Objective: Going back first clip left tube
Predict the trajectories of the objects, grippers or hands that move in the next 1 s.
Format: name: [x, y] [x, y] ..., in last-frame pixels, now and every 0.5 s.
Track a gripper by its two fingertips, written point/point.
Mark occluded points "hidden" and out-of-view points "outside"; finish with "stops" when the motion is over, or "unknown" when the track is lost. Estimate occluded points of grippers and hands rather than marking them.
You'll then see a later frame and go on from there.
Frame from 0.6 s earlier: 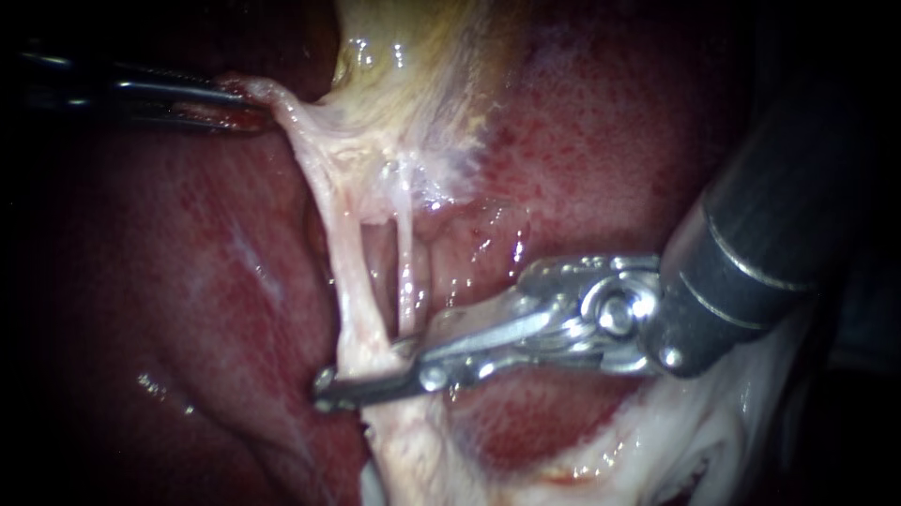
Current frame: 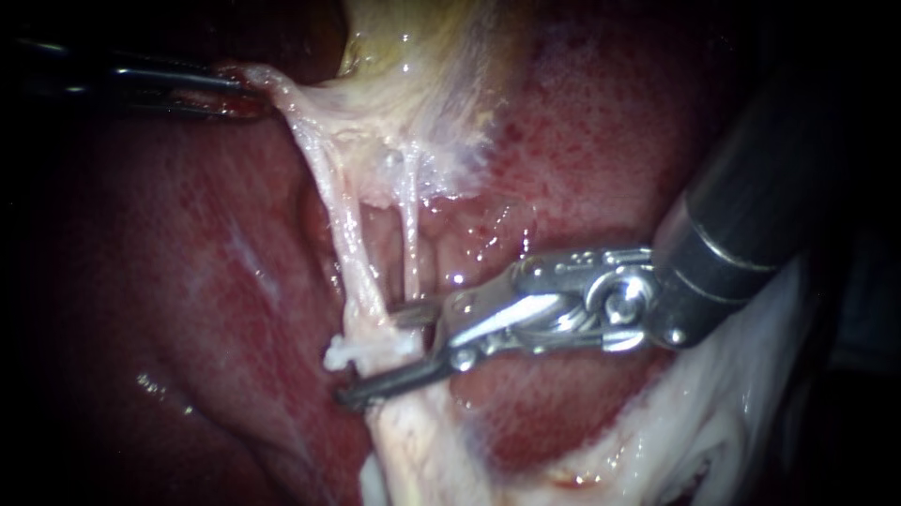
right gripper: [349, 319]/[339, 398] [428, 289]/[422, 374] [542, 250]/[542, 346]

